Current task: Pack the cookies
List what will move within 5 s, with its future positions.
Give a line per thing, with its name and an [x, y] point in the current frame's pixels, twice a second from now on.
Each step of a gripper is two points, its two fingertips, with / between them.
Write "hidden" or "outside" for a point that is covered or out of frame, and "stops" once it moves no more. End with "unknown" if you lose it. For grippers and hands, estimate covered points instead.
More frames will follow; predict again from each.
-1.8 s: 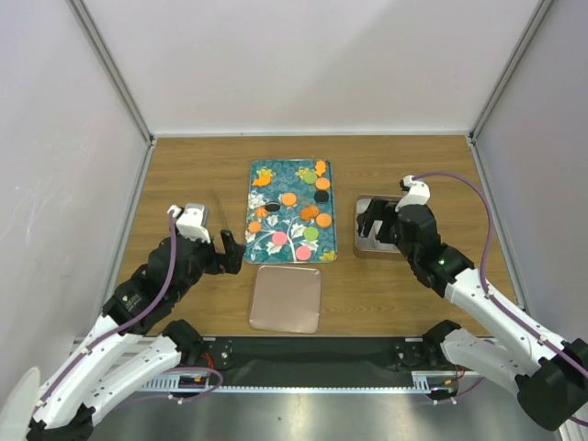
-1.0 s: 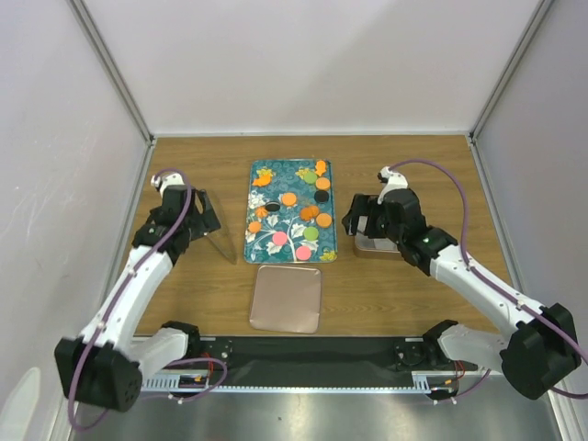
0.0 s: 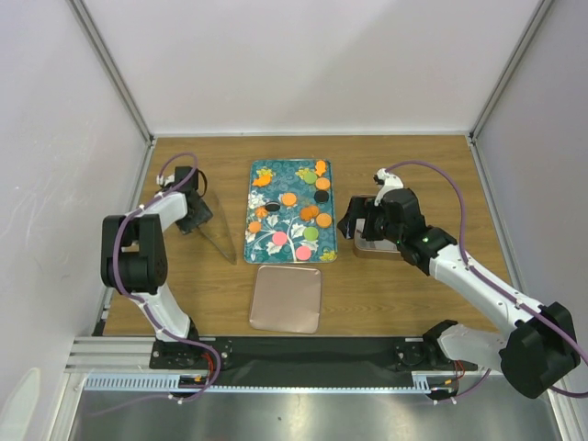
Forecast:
metal tongs: [217, 228] [213, 230] [220, 184] [269, 186] [271, 178] [269, 178] [268, 177] [265, 177] [270, 174] [293, 170] [310, 188]
robot's left gripper: [190, 230]/[203, 221] [196, 227]/[196, 227] [206, 177]/[206, 177] [266, 171]/[266, 171] [273, 159]/[273, 159] [273, 160]/[273, 160] [270, 157]/[270, 157] [271, 157]/[271, 157] [268, 155]/[263, 156] [244, 152]/[243, 150] [216, 174]/[229, 169]
robot's right gripper: [339, 225]/[366, 224] [338, 226]/[366, 226] [324, 222]/[347, 219] [294, 223]/[305, 208] [272, 223]/[281, 205] [266, 216]/[273, 199] [262, 217]/[269, 201] [264, 212]/[270, 201] [267, 209]/[274, 199] [289, 198]/[298, 190] [312, 202]/[327, 199]

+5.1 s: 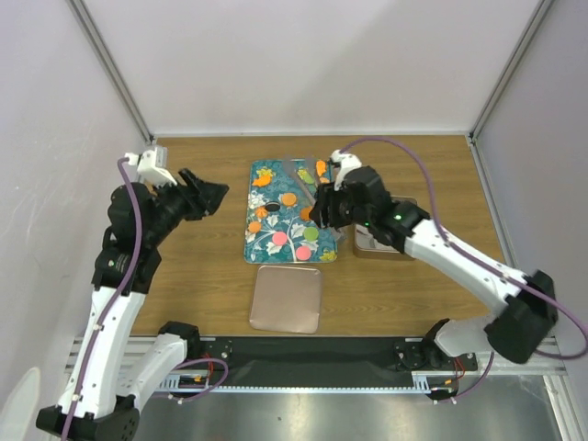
metal tongs: [314, 195] [305, 202] [296, 209] [289, 213] [286, 211] [285, 210] [285, 210] [285, 209] [293, 203] [335, 203] [370, 216]
black sandwich cookie: [272, 207] [272, 207] [272, 207] [272, 207] [272, 207] hidden hidden hidden hidden [345, 181] [360, 195]
robot's left gripper: [211, 189]/[226, 186] [215, 237]/[232, 237] [217, 239]/[236, 240] stops
robot's right gripper: [310, 215]/[325, 212] [303, 234]/[315, 228] [298, 234]/[310, 227] [293, 231]/[304, 225] [287, 228]/[298, 221] [288, 229]/[299, 222] [287, 231]/[298, 223] [289, 230]/[297, 224] [295, 222]/[304, 217] [334, 220]/[344, 216] [376, 237]/[386, 235]

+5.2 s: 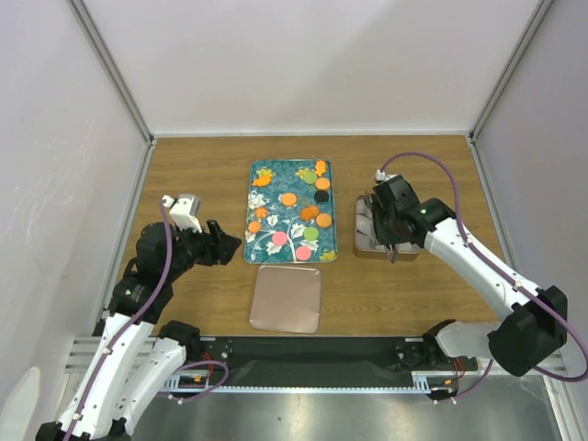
metal tongs: [378, 222] [375, 221] [375, 221] [376, 221] [378, 205] [322, 221] [316, 228] stops
robot's right gripper: [379, 238]/[390, 237] [374, 237]/[384, 236] [374, 236]/[385, 236] [371, 237]/[386, 236] [372, 221]/[385, 220] [325, 244]/[339, 238] [319, 244]/[332, 237] [314, 246]/[327, 239] [312, 248]/[324, 241] stops

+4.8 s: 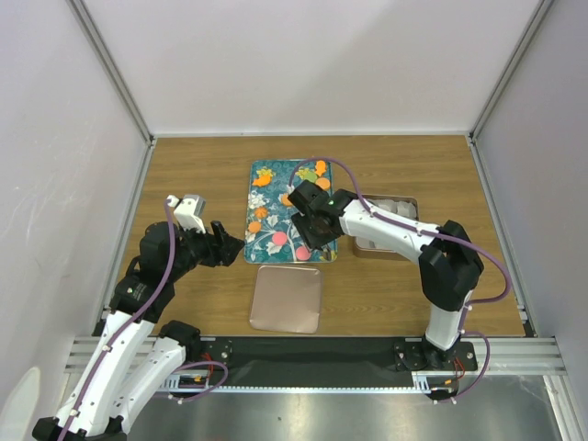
metal tongs: [312, 228] [312, 228] [314, 225] [319, 218] [345, 211] [389, 222] [391, 222] [392, 221] [386, 217] [336, 216] [329, 214]
orange swirl cookie: hidden hidden hidden [305, 201] [334, 195] [383, 203] hidden hidden hidden hidden hidden
robot's right gripper: [312, 248]/[324, 242] [313, 249]/[323, 243] [315, 246]/[324, 242] [318, 239]/[327, 235] [354, 228]/[365, 226] [388, 239]/[400, 238] [389, 237]/[401, 237] [388, 235]/[402, 235] [384, 235]/[398, 235] [338, 240]/[352, 236] [331, 235]/[344, 230]

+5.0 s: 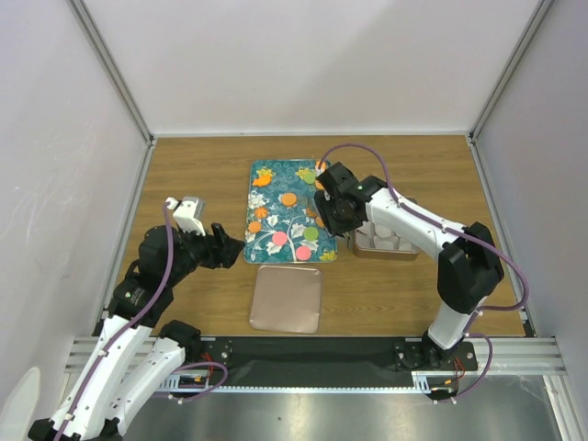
metal tongs: [328, 214] [324, 220] [322, 220] [322, 220] [322, 220] [327, 214] [354, 205] [398, 214] [409, 223] stops
dark orange cookie: [312, 211] hidden hidden hidden hidden hidden hidden [382, 182] hidden hidden hidden
robot's right gripper: [330, 235]/[344, 231] [327, 240]/[339, 235] [326, 242]/[338, 237] [327, 241]/[337, 236] [326, 242]/[336, 237] [328, 240]/[336, 235] [346, 220]/[355, 217] [397, 236]/[407, 235] [406, 238]/[416, 239] stops

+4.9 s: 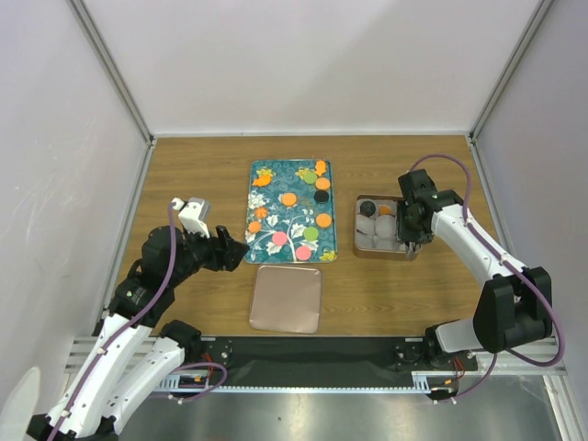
metal tongs: [408, 223] [407, 221] [355, 211] [338, 225] [333, 231] [334, 233] [335, 234] [338, 232] [356, 213] [375, 234] [376, 239]
round orange biscuit: [323, 220] [323, 220] [323, 220] hidden hidden hidden hidden hidden [352, 185] [367, 211] [370, 218]
robot's right gripper: [403, 241]/[415, 242] [401, 240]/[415, 241] [359, 228]/[372, 226] [331, 250]/[343, 245] [335, 249]/[347, 244] [335, 251]/[348, 247] [335, 253]/[348, 249] [336, 253]/[346, 249] [349, 231]/[359, 228] [377, 252]/[388, 251] [375, 255]/[385, 254]

